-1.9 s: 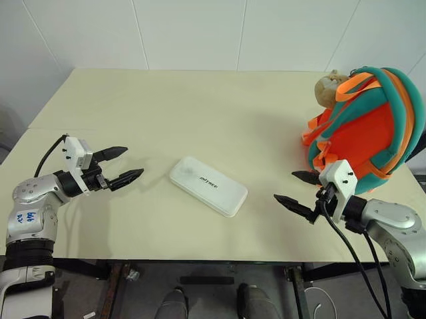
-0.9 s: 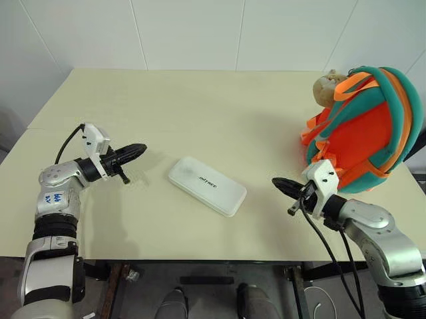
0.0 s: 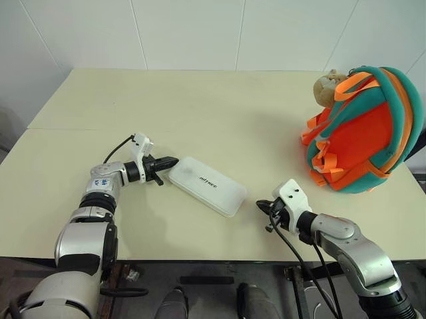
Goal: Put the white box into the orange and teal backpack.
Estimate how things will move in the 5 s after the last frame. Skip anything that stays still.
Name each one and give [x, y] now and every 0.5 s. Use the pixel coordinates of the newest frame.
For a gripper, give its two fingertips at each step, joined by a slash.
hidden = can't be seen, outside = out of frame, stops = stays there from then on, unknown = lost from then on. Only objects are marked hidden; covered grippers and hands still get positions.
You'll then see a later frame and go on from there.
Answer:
white box: [208, 187] [210, 188] [212, 191] [210, 199] [212, 205] [214, 210] [214, 211] [214, 211] [214, 211] [216, 211] [218, 210]
left gripper: [178, 159]/[179, 161] [179, 161]/[181, 163] [178, 170]/[178, 173] [172, 186]/[172, 188] [171, 200]/[171, 203] [171, 208]/[171, 210] [171, 201]/[168, 204] [170, 191]/[164, 196] [169, 194]/[163, 205] [183, 197]/[175, 210] [189, 197]/[182, 209]
right gripper: [257, 201]/[256, 203] [249, 204]/[247, 206] [249, 203]/[248, 205] [252, 206]/[251, 208] [255, 206]/[255, 208] [257, 210]/[257, 212] [264, 204]/[260, 213] [277, 193]/[265, 211] [279, 190]/[265, 213] [274, 191]/[261, 214] [272, 193]/[260, 217]

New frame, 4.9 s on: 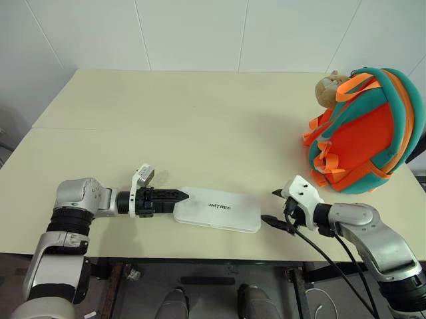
white box: [218, 210] [218, 210] [219, 210] [218, 204] [222, 179] [221, 171] [219, 169] [198, 160] [172, 148] [161, 143] [162, 143]
orange and teal backpack: [365, 130] [365, 130] [365, 130] [365, 130] [363, 129] [360, 127] [357, 125] [329, 131] [289, 143] [271, 153] [268, 161]
beige plush zipper charm: [331, 90] [331, 90] [331, 90] [331, 90] [329, 89] [327, 87] [326, 85] [286, 106] [232, 138] [211, 158] [211, 171]
left gripper: [189, 196]/[181, 209] [189, 201]/[184, 209] [190, 205]/[186, 209] [188, 199]/[184, 203] [189, 179]/[186, 184] [189, 174]/[186, 180] [189, 174]/[186, 180] [171, 165]/[168, 172] [148, 153]/[146, 160] [138, 147]/[136, 154] [138, 146]/[136, 153]
right gripper: [272, 193]/[260, 217] [273, 195]/[261, 219] [274, 197]/[263, 222] [299, 172]/[277, 188] [322, 150]/[292, 159] [324, 130]/[300, 134] [321, 109]/[306, 109] [286, 124]/[275, 124] [248, 158]/[239, 162] [233, 181]/[229, 187] [235, 195]/[236, 203]

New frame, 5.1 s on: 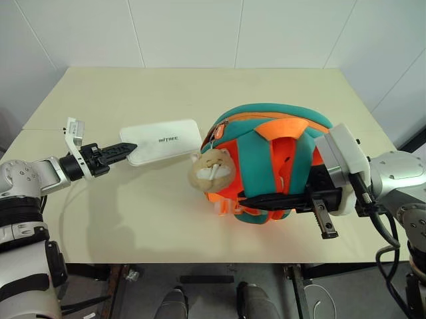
white box: [161, 142] [152, 102] [163, 113] [180, 130] [211, 135] hidden hidden hidden hidden hidden hidden
orange and teal backpack: [269, 161] [270, 153] [270, 150] [272, 149] [272, 148] [279, 148] [276, 146] [275, 146] [274, 148] stops
beige plush zipper charm: [212, 170] [218, 158] [220, 153] [220, 152] [216, 154] [220, 148] [216, 149] [214, 149] [210, 144] [191, 137] [188, 165]
left gripper: [137, 146]/[135, 152] [119, 120]/[117, 125] [122, 133]/[118, 129] [140, 140]/[135, 130] [178, 138]/[176, 124] [224, 146]/[226, 132] [200, 154]/[198, 131] [206, 167]/[201, 137] [216, 154]/[209, 136] [199, 142]/[192, 129] [196, 169]/[192, 158]
right gripper: [238, 195]/[238, 203] [245, 180]/[246, 187] [248, 175]/[248, 181] [249, 174]/[249, 180] [248, 173]/[248, 178] [246, 170]/[245, 175] [243, 169]/[243, 175] stops

